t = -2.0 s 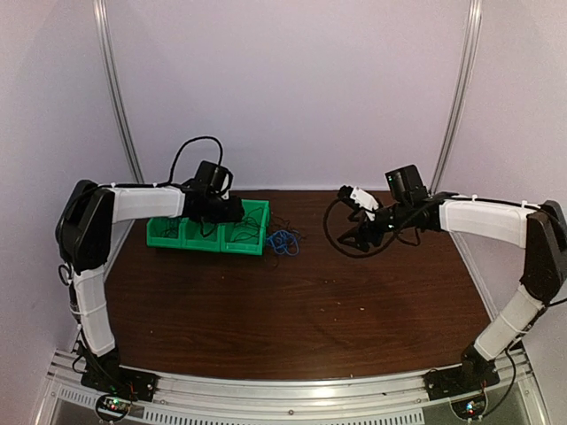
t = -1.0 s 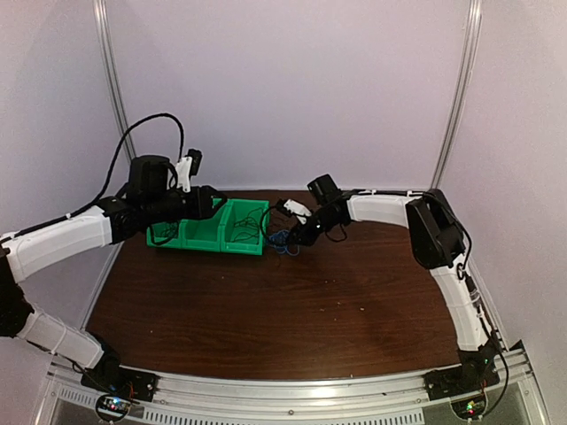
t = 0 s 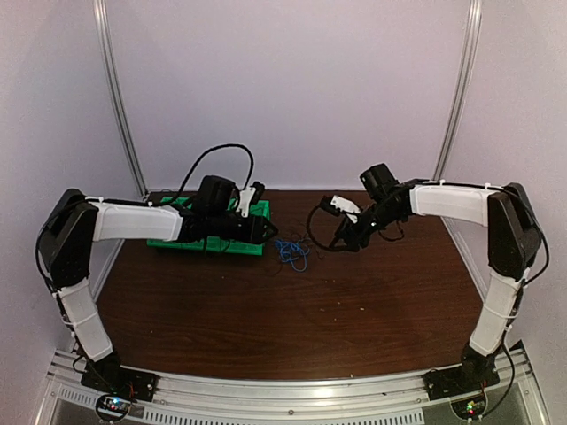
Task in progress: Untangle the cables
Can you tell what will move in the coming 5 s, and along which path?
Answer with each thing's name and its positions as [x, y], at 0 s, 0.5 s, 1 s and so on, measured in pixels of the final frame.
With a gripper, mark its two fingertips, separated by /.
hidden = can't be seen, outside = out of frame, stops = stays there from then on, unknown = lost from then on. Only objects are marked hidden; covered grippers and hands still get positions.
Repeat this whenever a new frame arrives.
blue cable: [291, 252] [294, 254] [301, 248] [307, 241] [320, 252] [328, 259] [334, 266] [342, 272] stops
long black cable: [293, 247] [296, 244] [304, 232] [313, 220] [324, 218] [333, 190] [349, 161] [362, 160] [339, 211] [337, 209] [334, 206]
thin dark brown cable: [295, 244] [297, 242] [307, 242] [317, 242] [325, 248] [328, 250] [339, 257] [358, 267] [348, 289] stops
robot's left gripper: [266, 230]/[277, 233] [271, 242]/[283, 243] [265, 238]/[276, 239] [268, 238]/[279, 239] [303, 224]/[314, 232] [339, 221]/[342, 223] [332, 247]/[334, 248] [320, 265]/[325, 268] [302, 216]/[312, 227] [320, 212]/[331, 227] [331, 225]/[331, 225]
robot's right gripper: [331, 249]/[336, 237] [314, 240]/[321, 228] [306, 230]/[307, 228] [317, 198]/[317, 198] [332, 175]/[332, 175] [336, 131]/[336, 131] [372, 42]/[372, 42] [381, 28]/[381, 28] [344, 139]/[344, 139] [335, 135]/[335, 135] [336, 132]/[337, 130]

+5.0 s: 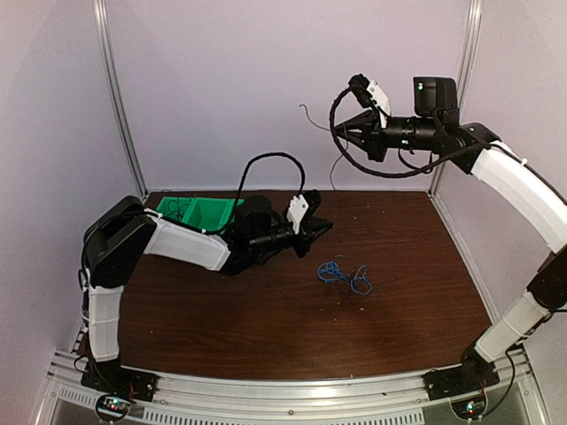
blue cable: [345, 275] [316, 278] [305, 279] [306, 271] [305, 275] [310, 272] [319, 267] stops
long black cable: [336, 205] [304, 217] [284, 217] [277, 194] [261, 180] [244, 145] [178, 113] [216, 111] [252, 154] [243, 168] [243, 152]
thin dark brown cable: [348, 289] [301, 277] [285, 269] [285, 253] [283, 257] [298, 242] [320, 245] [324, 251] stops
robot's left gripper: [331, 225]/[331, 225] [293, 177]/[293, 177] [275, 181]/[275, 181] [263, 145]/[263, 145] [243, 124]/[243, 124] [205, 85]/[205, 85] [145, 9]/[145, 9] [173, 32]/[173, 32] [226, 106]/[226, 106] [219, 110]/[219, 110] [216, 92]/[216, 92]
robot's right gripper: [336, 132]/[337, 130] [333, 216]/[343, 200] [305, 266]/[306, 243] [279, 261]/[284, 236] [275, 255]/[275, 254] [300, 238]/[301, 238] [330, 247]/[331, 247] [335, 241]/[346, 230] [352, 234]/[366, 209] [363, 243]/[376, 218] [363, 244]/[377, 218]

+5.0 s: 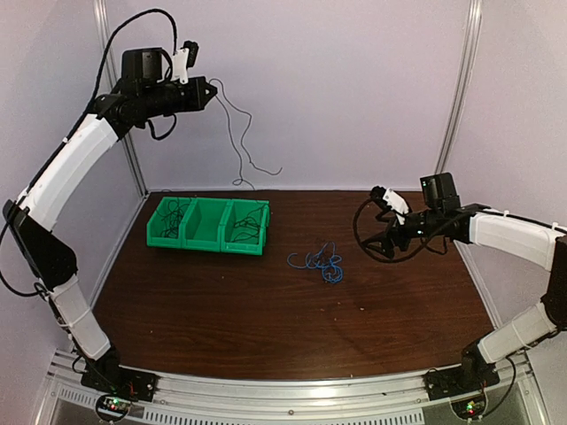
long black cable: [243, 152] [232, 187] [243, 200] [239, 196] [236, 196] [236, 205] [242, 211] [249, 212] [254, 209] [251, 216] [248, 223]
robot's left gripper: [216, 92]/[216, 92] [211, 128]/[211, 128] [224, 153]/[224, 153] [221, 152]/[222, 152] [212, 148]/[212, 148] [211, 160]/[211, 160] [229, 174]/[229, 174] [250, 175]/[250, 175] [256, 168]/[256, 168] [228, 178]/[228, 178] [236, 193]/[236, 193]
robot's right gripper: [363, 244]/[377, 218] [365, 244]/[378, 219] [365, 245]/[378, 220] [366, 246]/[378, 221] [366, 247]/[378, 222] [366, 247]/[378, 222] [367, 247]/[379, 222] [366, 250]/[379, 226] [366, 252]/[378, 228] [366, 256]/[377, 232] [366, 258]/[377, 235]

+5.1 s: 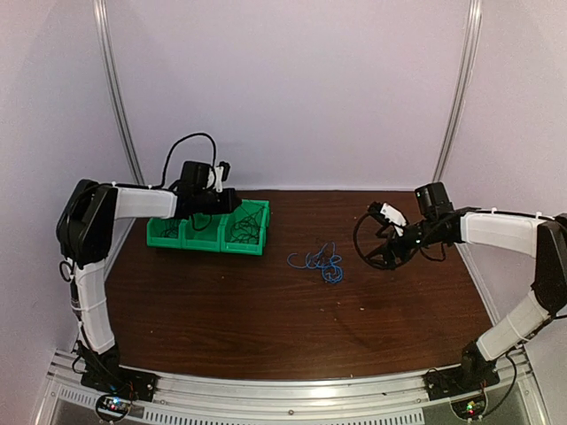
robot's left gripper: [240, 202]/[240, 202] [246, 216]/[246, 216] [236, 209]/[246, 209] [231, 199]/[244, 199] [224, 193]/[237, 194] [230, 194]/[241, 195] [285, 215]/[295, 219] [306, 226]/[315, 227] [315, 243]/[323, 243] [322, 239]/[325, 239] [323, 242]/[323, 242]
robot's right gripper: [366, 259]/[377, 236] [365, 262]/[376, 239] [366, 262]/[376, 239] [366, 263]/[376, 240] [366, 262]/[376, 239] [366, 264]/[376, 241] [350, 242]/[360, 227] [340, 260]/[351, 242] [343, 262]/[353, 243] stops

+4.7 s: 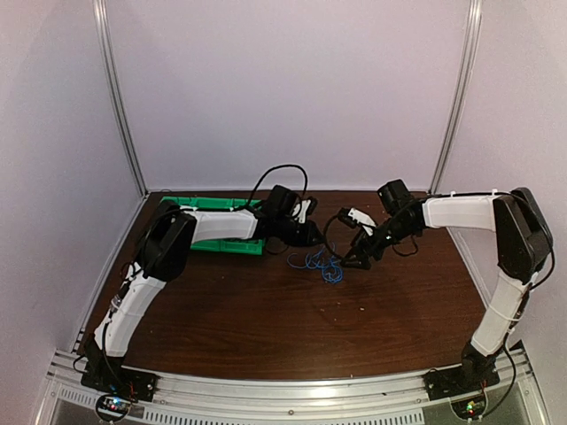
thin dark brown cable: [323, 251] [323, 248] [330, 228] [322, 204] [298, 193] [258, 180] [243, 177] [247, 191] [247, 208] [246, 216] [246, 221]
robot's left gripper: [322, 241]/[324, 241] [323, 232]/[324, 232] [337, 171]/[337, 171] [323, 165]/[323, 165] [264, 133]/[264, 133] [245, 133]/[245, 133] [239, 122]/[239, 122] [242, 140]/[242, 140] [241, 175]/[241, 175] [233, 190]/[233, 190] [246, 203]/[246, 203]
robot's right gripper: [342, 265]/[352, 246] [343, 252]/[356, 232] [334, 217]/[341, 202] [329, 229]/[329, 229] [329, 248]/[331, 244] [339, 221]/[342, 208] [356, 250]/[361, 237] [356, 251]/[360, 238] [356, 252]/[360, 238] [356, 254]/[360, 241] [355, 258]/[359, 245]

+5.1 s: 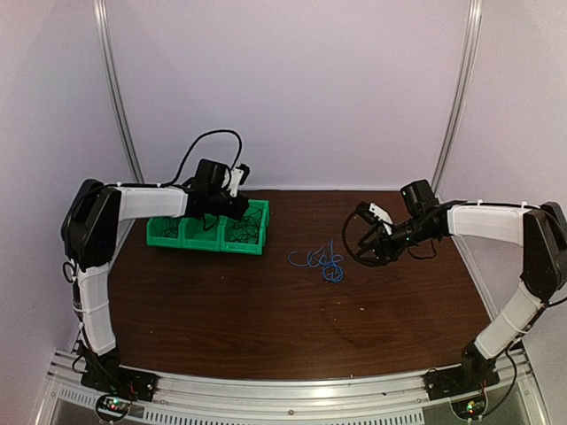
robot's left gripper: [247, 206]/[247, 206] [251, 216]/[251, 217] [246, 208]/[253, 209] [235, 183]/[247, 185] [232, 190]/[242, 192] [236, 197]/[242, 198] [239, 197]/[239, 197] [231, 194]/[238, 195] [232, 189]/[243, 191] [236, 198]/[237, 198] [243, 207]/[243, 207]

